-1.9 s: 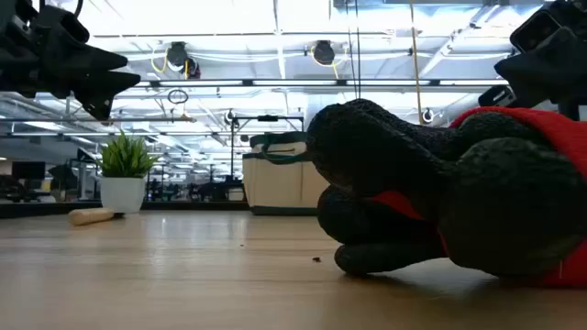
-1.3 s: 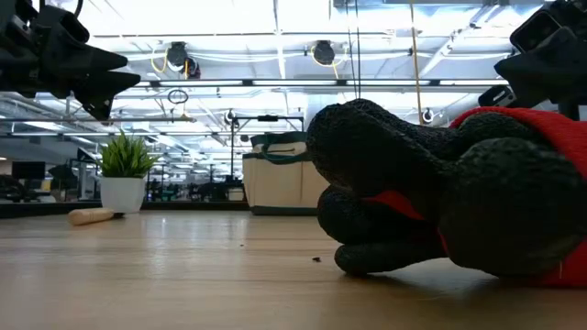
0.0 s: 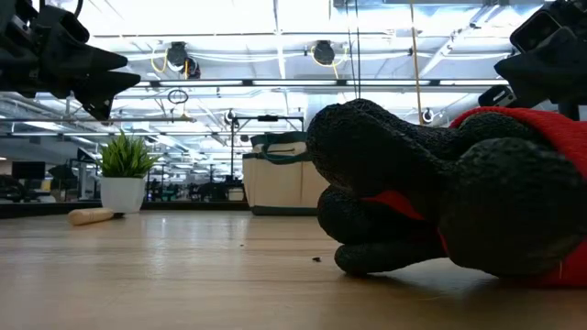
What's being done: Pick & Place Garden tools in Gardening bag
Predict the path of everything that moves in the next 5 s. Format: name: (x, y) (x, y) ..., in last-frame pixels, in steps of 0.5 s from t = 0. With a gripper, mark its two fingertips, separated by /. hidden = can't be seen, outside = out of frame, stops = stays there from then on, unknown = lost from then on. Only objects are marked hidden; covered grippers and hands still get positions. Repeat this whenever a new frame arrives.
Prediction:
robot's left gripper: (139, 78)/(126, 63) (139, 78)/(126, 63) (144, 84)/(136, 71) (147, 90)/(143, 79) stops
robot's right gripper: (501, 80)/(501, 80) (465, 88)/(465, 88) (445, 104)/(445, 104) (444, 75)/(444, 75) (445, 64)/(445, 64) (445, 70)/(445, 70) (449, 48)/(447, 50) outside outside outside outside

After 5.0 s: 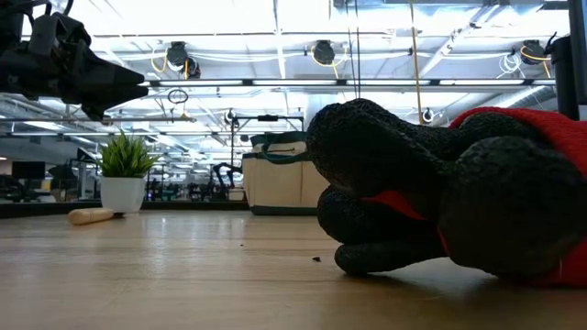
red and black gardening gloves: (470, 192) (470, 192) (468, 189) (467, 185) (464, 178) (439, 155) (362, 64) hidden hidden hidden (288, 43)
robot's right gripper: outside outside outside/(468, 37) outside/(508, 91) outside/(518, 189) outside/(559, 165) outside outside outside (275, 8)/(276, 11) (293, 62)/(295, 62)

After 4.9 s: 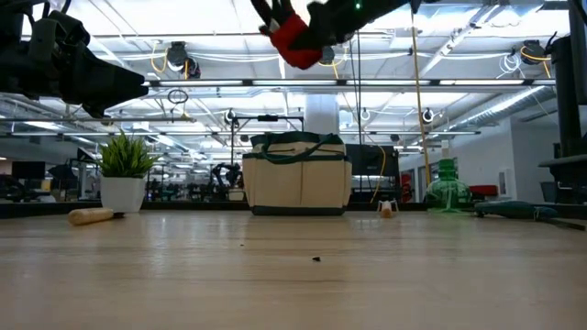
red and black gardening gloves: (289, 32) (284, 84) (282, 110) (282, 121) (283, 124) (282, 128) (281, 132) (281, 136) hidden hidden hidden
robot's right gripper: (293, 50)/(295, 50) (290, 102)/(292, 101) (294, 135)/(295, 134) (296, 138)/(298, 137) (299, 141)/(301, 139) (304, 143)/(306, 140) (303, 144)/(306, 139) (298, 137)/(305, 127) (294, 121)/(303, 106) (318, 102)/(325, 81) (339, 84)/(347, 62)

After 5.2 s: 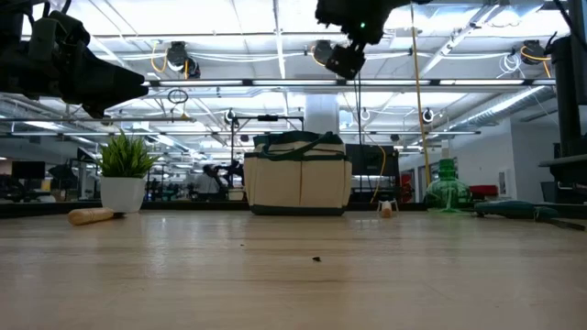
robot's right gripper: (348, 67)/(361, 47) (380, 42)/(400, 28) (406, 31)/(430, 20) (397, 31)/(423, 24) (379, 56)/(403, 55) (378, 87)/(400, 88) (381, 100)/(403, 105) (397, 106)/(418, 112) (404, 100)/(426, 108) (404, 105)/(427, 116) (411, 111)/(434, 122)

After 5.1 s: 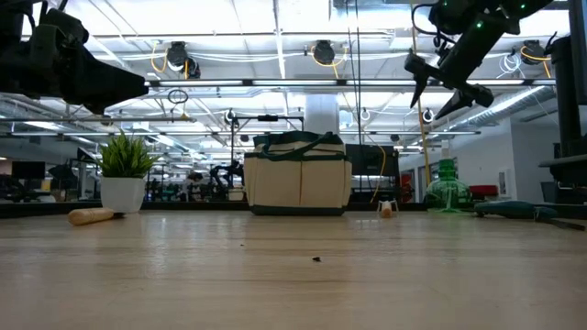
robot's right gripper: (412, 111)/(435, 123) (413, 113)/(436, 122) (412, 112)/(434, 120) (406, 102)/(427, 112) (417, 93)/(440, 102) (428, 119)/(455, 124) (432, 138)/(459, 141) (431, 143)/(458, 145) (428, 143)/(454, 145) (434, 157)/(462, 159) (434, 154)/(450, 156)

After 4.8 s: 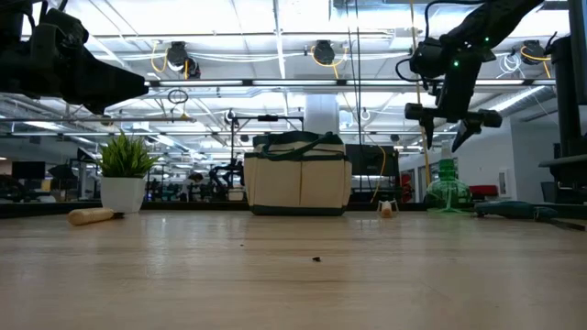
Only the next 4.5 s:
green spray bottle: (448, 184) (445, 184) (430, 175) (411, 130) (391, 86) (366, 57) (338, 53) (327, 71) (323, 98) (327, 108)
robot's right gripper: (430, 153)/(452, 156) (438, 154)/(444, 155) (432, 148)/(436, 149) (420, 100)/(423, 102) (411, 56)/(413, 60) (397, 34)/(398, 37) (362, 24)/(363, 28) (347, 36)/(348, 39) (338, 62)/(339, 65) (340, 74)/(340, 76)

